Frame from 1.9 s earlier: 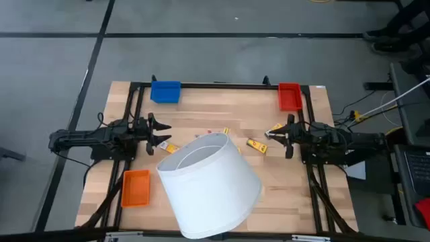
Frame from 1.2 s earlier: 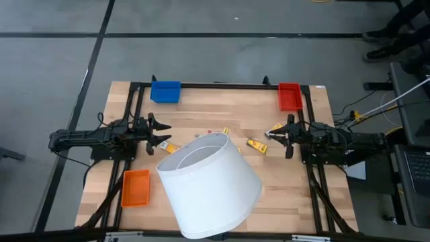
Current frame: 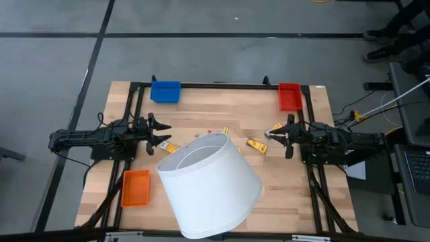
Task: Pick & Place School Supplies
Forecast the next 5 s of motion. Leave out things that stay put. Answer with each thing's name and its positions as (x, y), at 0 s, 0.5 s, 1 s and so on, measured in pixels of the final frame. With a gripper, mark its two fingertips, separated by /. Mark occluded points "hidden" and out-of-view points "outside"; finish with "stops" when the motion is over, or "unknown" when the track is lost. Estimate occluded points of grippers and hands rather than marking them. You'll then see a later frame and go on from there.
robot's left gripper: (172, 128)/(172, 136) (172, 128)/(172, 136) (172, 128)/(172, 136) (171, 125)/(171, 131) (139, 107)/(131, 113) (143, 104)/(135, 113) (186, 103)/(184, 112) (186, 111)/(186, 120) (180, 123)/(178, 133) stops
robot's right gripper: (269, 136)/(269, 132) (274, 117)/(274, 116) (276, 117)/(275, 117) (276, 129)/(273, 127) (298, 128)/(294, 123) (306, 139)/(305, 135) (292, 153)/(290, 149) (274, 148)/(272, 143) (280, 142)/(274, 130) (276, 140)/(269, 130) (274, 137)/(269, 128)

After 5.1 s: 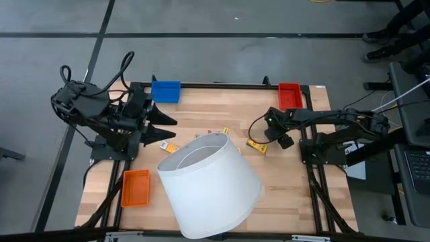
robot's left gripper: (177, 124)/(176, 135) (179, 123)/(177, 135) (183, 126)/(181, 138) (188, 139)/(186, 152) (190, 147)/(189, 160) (183, 155)/(182, 169) (177, 146)/(180, 159) (177, 141)/(181, 154) (174, 140)/(177, 152) (172, 137)/(174, 149) (174, 136)/(176, 148)
robot's right gripper: (274, 137)/(269, 128) (271, 134)/(270, 128) (261, 115)/(262, 111) (285, 95)/(289, 93) (287, 90)/(291, 88) (285, 92)/(293, 88) (260, 128)/(263, 122) (256, 144)/(260, 135) (254, 155)/(261, 145) (256, 151)/(261, 141) (256, 152)/(260, 143)

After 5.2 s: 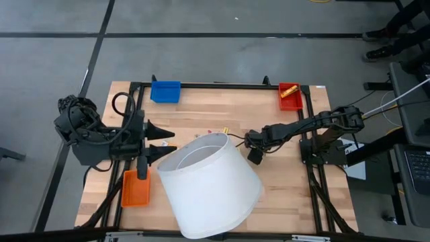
robot's left gripper: (175, 135)/(177, 148) (175, 134)/(177, 147) (174, 132)/(177, 145) (174, 133)/(177, 146) (174, 141)/(176, 154) (166, 129)/(171, 141) (155, 121)/(160, 128) (152, 135)/(154, 144) (157, 148)/(157, 160) (165, 141)/(171, 150) (162, 146)/(173, 145)
robot's right gripper: (256, 151)/(260, 144) (255, 136)/(261, 131) (270, 102)/(277, 100) (286, 92)/(294, 91) (288, 92)/(297, 91) (253, 108)/(262, 106) (257, 107)/(263, 106) (283, 92)/(278, 90) (296, 96)/(285, 93) (301, 92)/(289, 89) (304, 91)/(291, 89)

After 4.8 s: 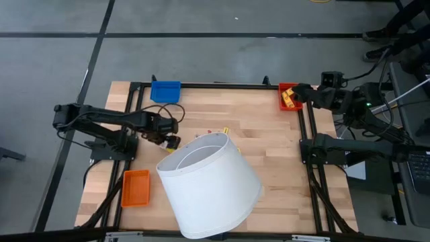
yellow and white stationery pack: (170, 147) hidden hidden (170, 147) (170, 147) (170, 146) (171, 135) (171, 104) (178, 78) (194, 60) (195, 50)
robot's left gripper: (162, 143)/(173, 146) (168, 147)/(177, 140) (165, 153)/(174, 145) (166, 150)/(175, 143) (166, 148)/(174, 141) (166, 145)/(172, 141) (166, 135)/(171, 131) (168, 105)/(170, 101) (176, 73)/(176, 71) (195, 55)/(193, 55) (195, 43)/(194, 45)
robot's right gripper: (304, 91)/(291, 88) (305, 93)/(291, 91) (309, 94)/(294, 92) (312, 94)/(296, 92) (316, 95)/(299, 93) (316, 94)/(299, 92) (315, 92)/(299, 90) (299, 94)/(285, 91) (287, 93)/(274, 90) (280, 81)/(276, 67) (244, 84)/(248, 66)

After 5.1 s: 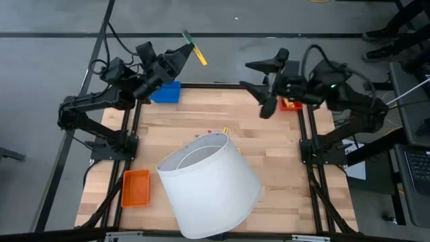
yellow and white stationery pack: (195, 48) (204, 56) (209, 62) (213, 65) (214, 66) (213, 65) (215, 62) (233, 56) (262, 80) (284, 86) (290, 92)
robot's left gripper: (193, 43)/(193, 45) (202, 51)/(201, 52) (206, 56)/(205, 57) (211, 59)/(211, 60) (212, 61)/(211, 62) (212, 61)/(211, 62) (216, 67)/(214, 69) (187, 56)/(189, 60) (164, 78)/(167, 86) (165, 88)/(169, 95) (165, 88)/(170, 94)
robot's right gripper: (239, 81)/(245, 64) (223, 82)/(231, 65) (219, 84)/(228, 67) (216, 85)/(225, 68) (213, 83)/(222, 68) (215, 77)/(219, 71) (217, 73)/(219, 71) (239, 57)/(241, 55) (266, 85)/(268, 83) (286, 94)/(288, 94) (292, 98)/(294, 98)

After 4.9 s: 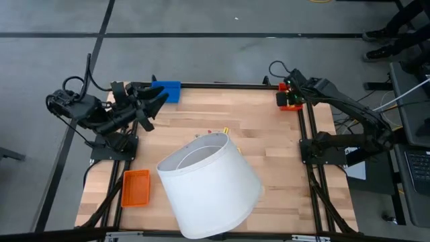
yellow and white stationery pack: (289, 91) (293, 96) (292, 99) (291, 101) hidden (290, 101) stops
pink packaged item: (198, 144) (198, 144) (198, 144) (198, 144) (198, 144) (198, 144) (198, 144) (198, 144) (198, 144) (196, 139) (193, 132)
robot's left gripper: (165, 87)/(169, 94) (170, 92)/(175, 98) (172, 95)/(177, 102) (167, 97)/(174, 104) (158, 97)/(166, 105) (160, 103)/(166, 108) (164, 117)/(171, 119) (182, 141)/(187, 143) (192, 150)/(198, 153) (192, 152)/(197, 154) (192, 145)/(193, 145)
robot's right gripper: (292, 99)/(293, 99) (298, 99)/(300, 99) (295, 101)/(298, 101) (288, 98)/(296, 98) (280, 95)/(285, 95) (300, 97)/(297, 95) (307, 92)/(301, 92) (310, 86)/(304, 87) stops

